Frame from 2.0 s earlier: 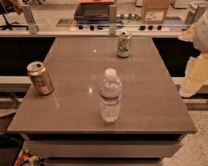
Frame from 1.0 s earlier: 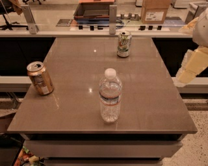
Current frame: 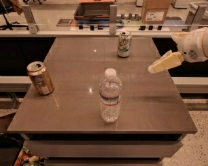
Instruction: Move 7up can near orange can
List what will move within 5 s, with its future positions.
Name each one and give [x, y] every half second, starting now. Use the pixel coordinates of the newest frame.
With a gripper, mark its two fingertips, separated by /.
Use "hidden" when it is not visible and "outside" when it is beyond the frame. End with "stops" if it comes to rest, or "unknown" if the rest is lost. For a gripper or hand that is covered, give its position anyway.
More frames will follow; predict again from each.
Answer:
robot gripper with yellow fingers: [150, 70]/[172, 35] [144, 58]/[170, 29] [141, 54]/[169, 26] [139, 53]/[166, 29] [134, 53]/[160, 31] [127, 53]/[152, 34] [121, 53]/[143, 36] [117, 52]/[138, 36] [114, 50]/[133, 35] [114, 47]/[127, 36] [114, 44]/[120, 38]

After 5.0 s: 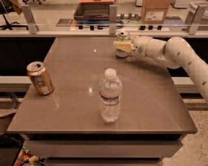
green and white 7up can: [123, 44] [122, 45] [118, 42] [112, 39] [102, 41] [92, 47] [84, 54] [78, 61] [72, 69] [69, 71] [68, 72]
robot gripper with yellow fingers: [114, 44]/[120, 38] [114, 44]/[119, 38] [110, 42]/[115, 36] [104, 40]/[109, 32] [94, 42]/[99, 34] [83, 48]/[89, 39] [75, 57]/[81, 46] [68, 64]/[74, 54] [62, 72]/[68, 61] [59, 75]/[65, 64] [58, 76]/[64, 65]

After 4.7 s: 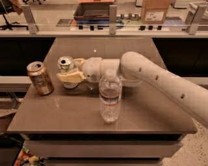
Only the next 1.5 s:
robot gripper with yellow fingers: [58, 76]/[64, 65] [58, 76]/[64, 65] [57, 80]/[66, 62] [56, 84]/[68, 59]

